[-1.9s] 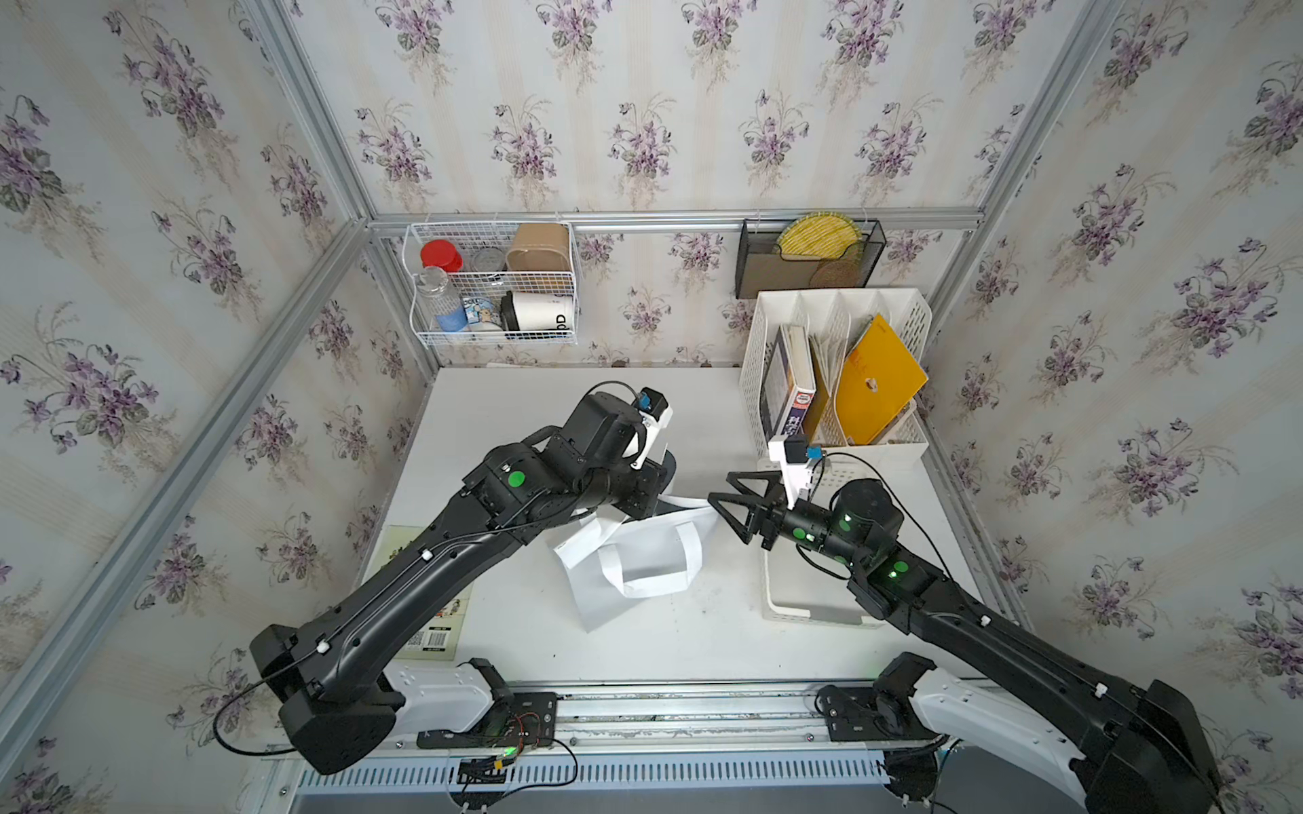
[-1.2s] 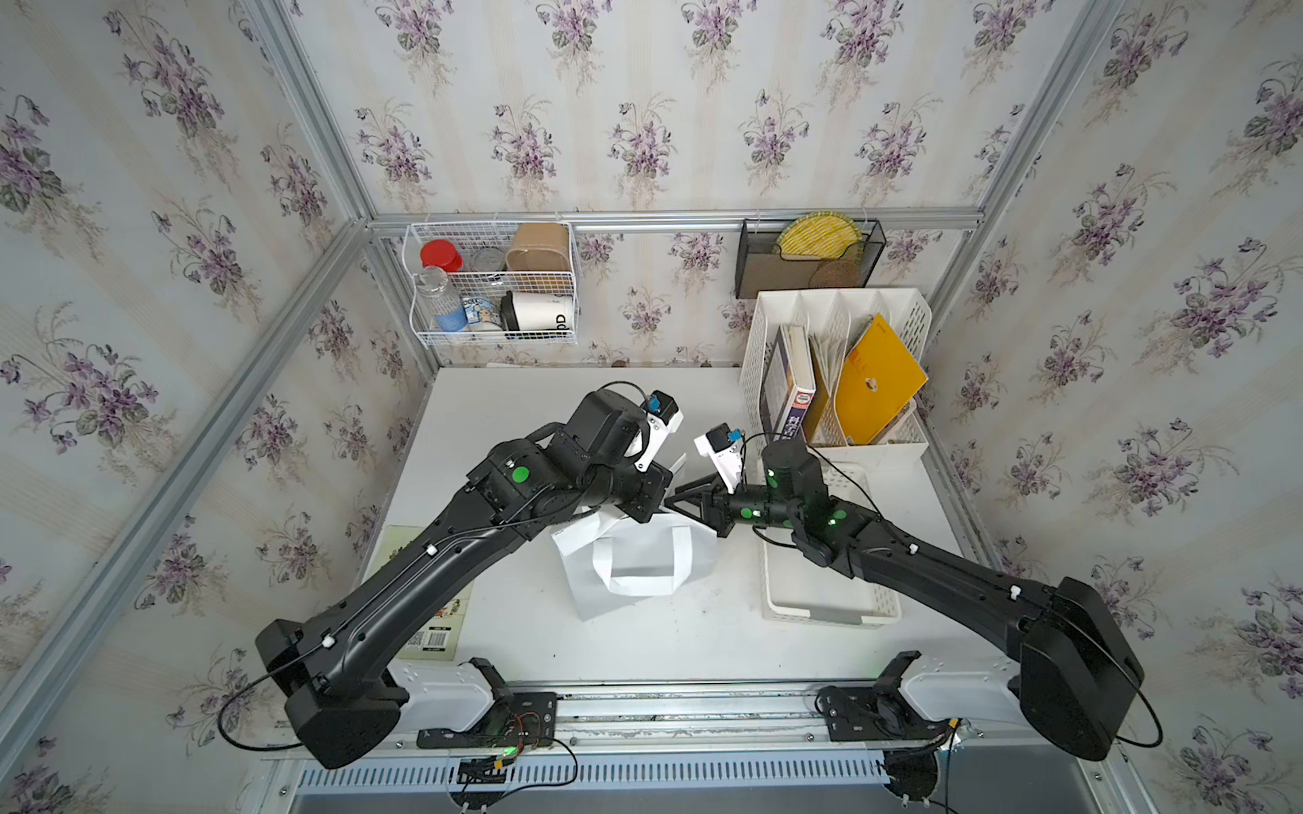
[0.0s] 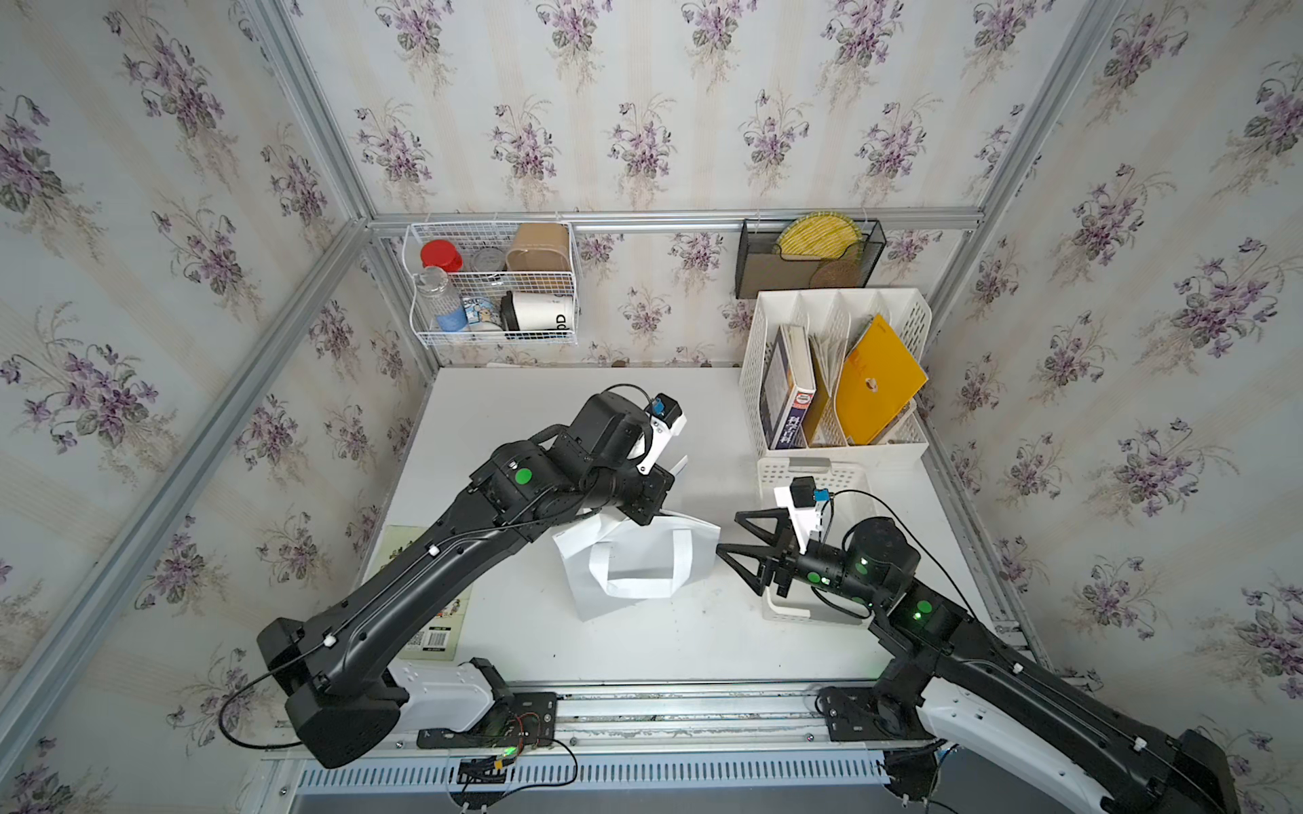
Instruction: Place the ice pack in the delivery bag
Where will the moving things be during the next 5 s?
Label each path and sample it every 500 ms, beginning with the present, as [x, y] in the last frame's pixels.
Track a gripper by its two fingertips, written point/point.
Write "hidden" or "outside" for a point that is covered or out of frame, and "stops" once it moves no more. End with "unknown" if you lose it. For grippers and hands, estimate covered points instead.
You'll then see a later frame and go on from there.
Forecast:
robot's left gripper: [666, 482]/[667, 482] [668, 484]/[669, 484] [672, 488]/[673, 488] [680, 489]/[681, 490] [669, 467]/[687, 477] [645, 508]/[666, 517] [622, 509]/[646, 520] [608, 493]/[636, 508] [622, 494]/[650, 512] [622, 480]/[647, 490] [627, 477]/[648, 477]
robot's right gripper: [718, 548]/[735, 518] [702, 524]/[715, 508] [689, 492]/[690, 491] [687, 481]/[688, 481] [693, 482]/[694, 482] [692, 482]/[694, 481] [690, 482]/[696, 481] [694, 485]/[711, 481] [682, 507]/[704, 495] [659, 529]/[675, 520] [664, 516]/[678, 511]

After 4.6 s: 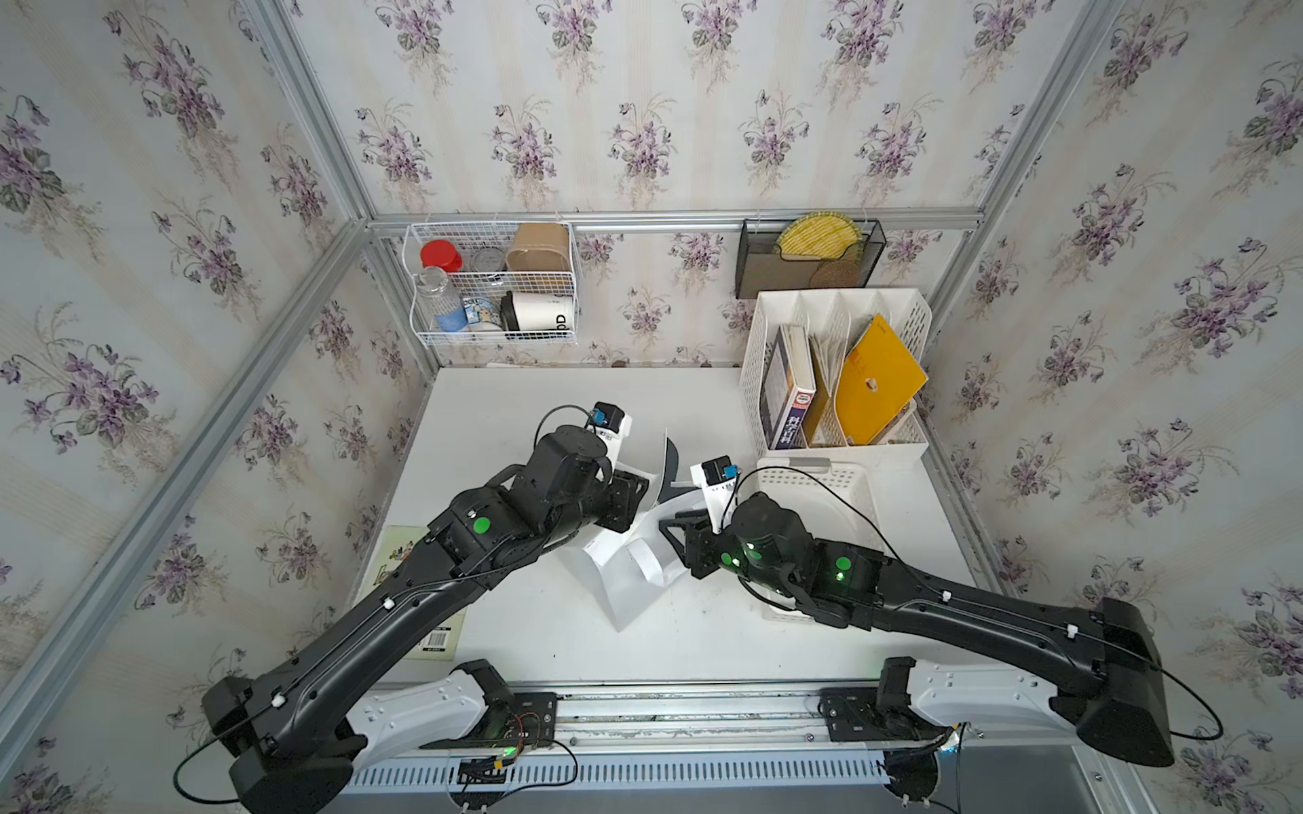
robot's left gripper: [623, 477]/[646, 484] [629, 482]/[650, 481] [638, 499]/[659, 496] [635, 498]/[655, 494] [637, 499]/[655, 490] [623, 497]/[643, 488] [586, 493]/[606, 479] [592, 466]/[606, 448] [597, 446]/[611, 426] [620, 440]/[634, 422] [631, 440]/[646, 424]
robot's right gripper: [660, 524]/[676, 517] [663, 514]/[677, 510] [653, 509]/[666, 506] [648, 515]/[663, 510] [638, 509]/[653, 504] [631, 510]/[647, 507] [634, 504]/[653, 499] [648, 488]/[670, 486] [651, 479]/[672, 480] [632, 475]/[651, 475] [638, 471]/[656, 470]

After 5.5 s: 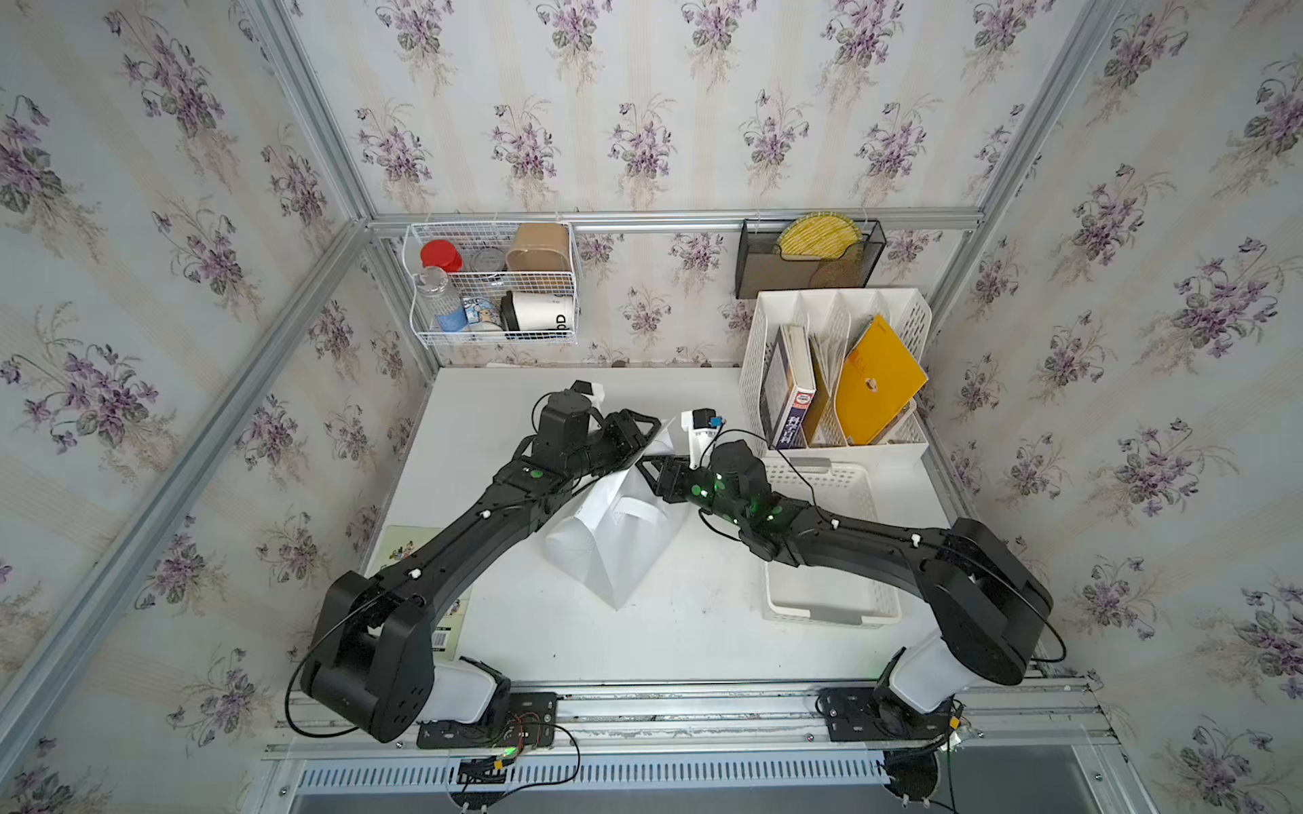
robot's left gripper: [643, 439]/[659, 423] [630, 447]/[651, 435] [613, 456]/[635, 444] [593, 474]/[617, 463] [586, 489]/[604, 481] [592, 492]/[611, 483] [586, 498]/[605, 486] [590, 507]/[601, 499] [593, 513]/[609, 502] [591, 521]/[612, 511] [596, 528]/[611, 522]
robot's right gripper: [637, 460]/[653, 460] [639, 463]/[655, 463] [632, 471]/[649, 470] [621, 478]/[638, 476] [616, 479]/[632, 477] [608, 485]/[623, 483] [612, 500]/[623, 497] [602, 509]/[610, 506] [603, 509]/[604, 508] stops

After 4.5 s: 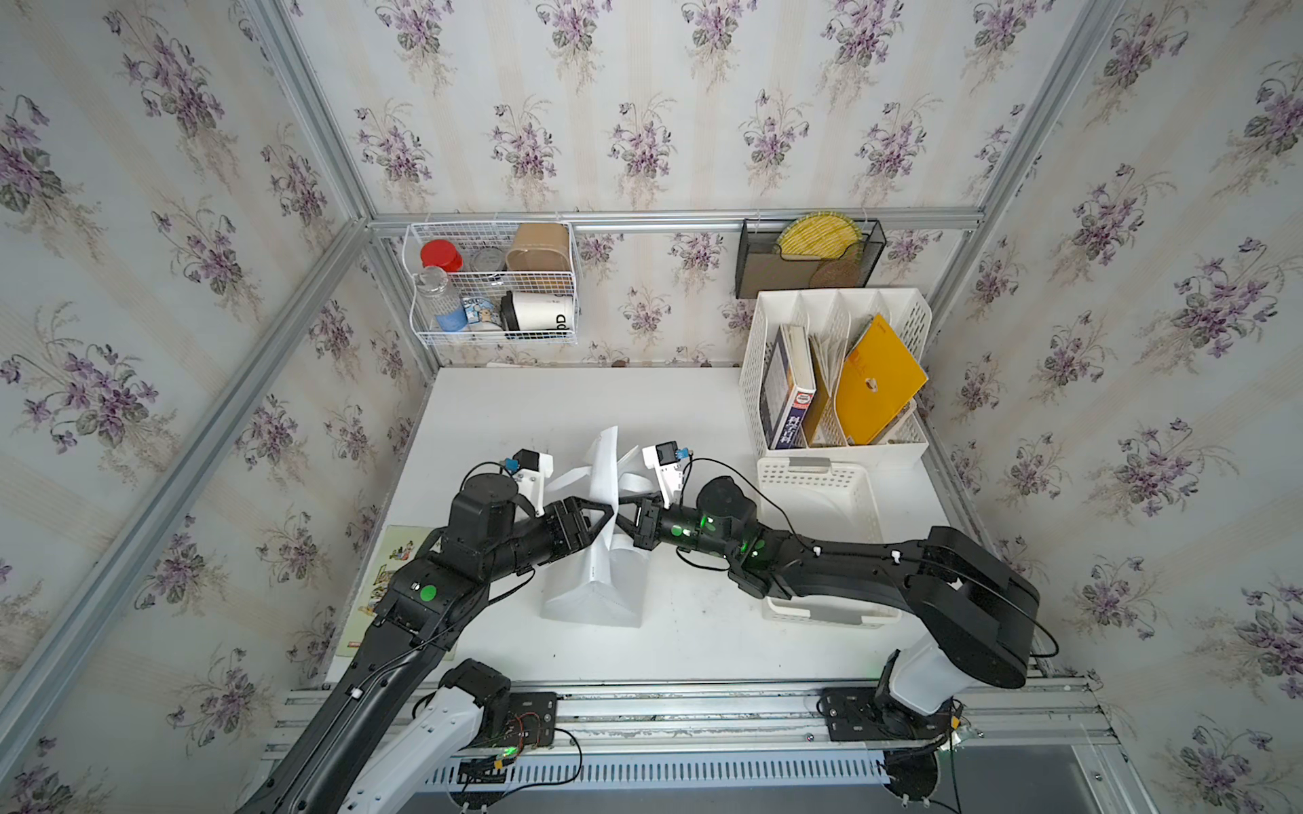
robot's left gripper: [591, 521]/[612, 511] [596, 529]/[611, 522] [581, 532]/[607, 526] [570, 502]/[598, 489] [557, 474]/[578, 451] [551, 459]/[572, 436] [555, 459]/[577, 437] [571, 457]/[592, 438] [572, 461]/[590, 449] [573, 459]/[583, 454] [575, 453]/[577, 453]
robot's right gripper: [600, 507]/[601, 506] [595, 508]/[596, 508] [600, 505]/[604, 503] [639, 478]/[653, 472] [632, 462]/[652, 448] [619, 464]/[631, 447] [607, 462]/[612, 451] [596, 462]/[599, 455] [588, 464]/[592, 457] [587, 461]/[591, 455] [596, 455]/[606, 444]

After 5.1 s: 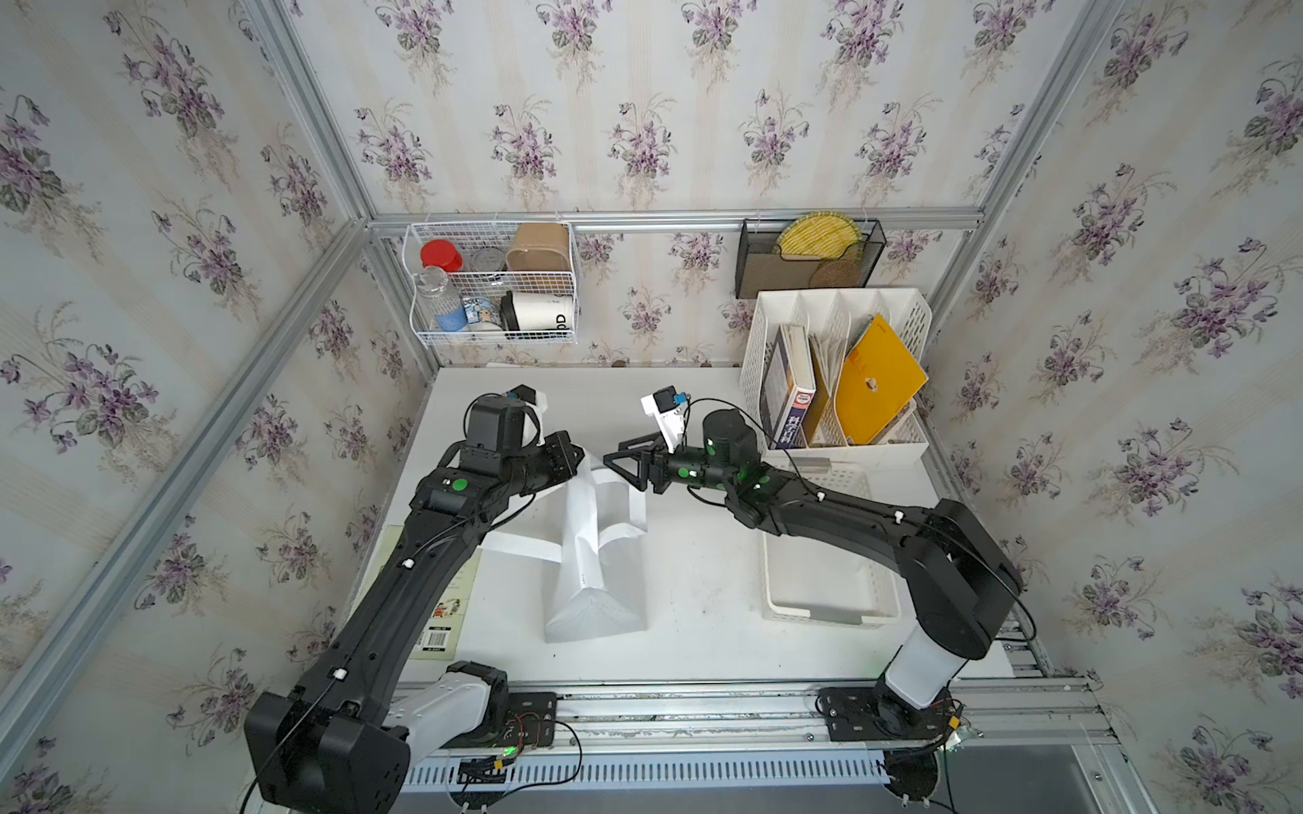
robot's left gripper: [581, 453]/[582, 453] [609, 444]/[610, 443] [618, 440]/[619, 440] [603, 445]/[620, 444] [608, 457]/[627, 457] [617, 452]/[618, 452] [606, 448]/[627, 445] [602, 450]/[621, 442] [598, 473]/[621, 470] [591, 491]/[616, 491] [602, 490]/[616, 490]
robot's right gripper: [604, 460]/[619, 448] [620, 489]/[638, 476] [625, 499]/[644, 485] [629, 487]/[647, 479] [635, 485]/[643, 482] [642, 483]/[644, 482] [651, 480]/[652, 480] stops

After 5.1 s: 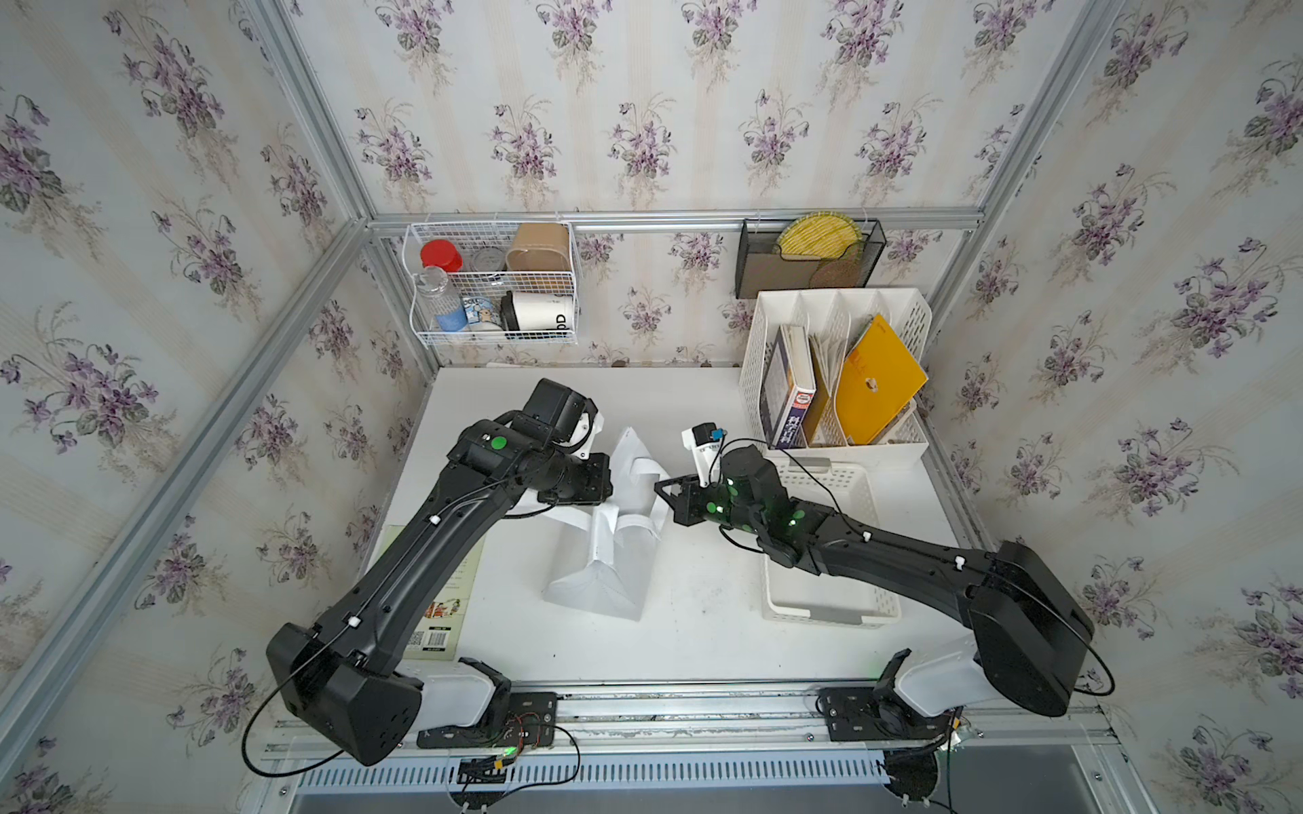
white delivery bag: [607, 529] [607, 527] [608, 529] [609, 529] [609, 529] [609, 529] [609, 531] [609, 533] [604, 515] [606, 494] [608, 494]
robot's left gripper: [604, 491]/[611, 491] [605, 486]/[610, 486] [602, 500]/[630, 500] [598, 507]/[623, 508] [608, 509]/[610, 509] [599, 508]/[620, 508] [600, 497]/[629, 497] [613, 508]/[615, 508] [597, 493]/[599, 493] [598, 460]/[600, 459] [596, 471]/[598, 471]
robot's right gripper: [656, 487]/[657, 486] [657, 485]/[658, 484] [659, 485]/[661, 485] [660, 485]/[662, 485] [662, 486]/[663, 485] [666, 479]/[667, 478] [666, 480]/[667, 479] [666, 481]/[667, 480] [660, 478]/[681, 473] [687, 475]/[712, 468] [725, 496]/[752, 491]

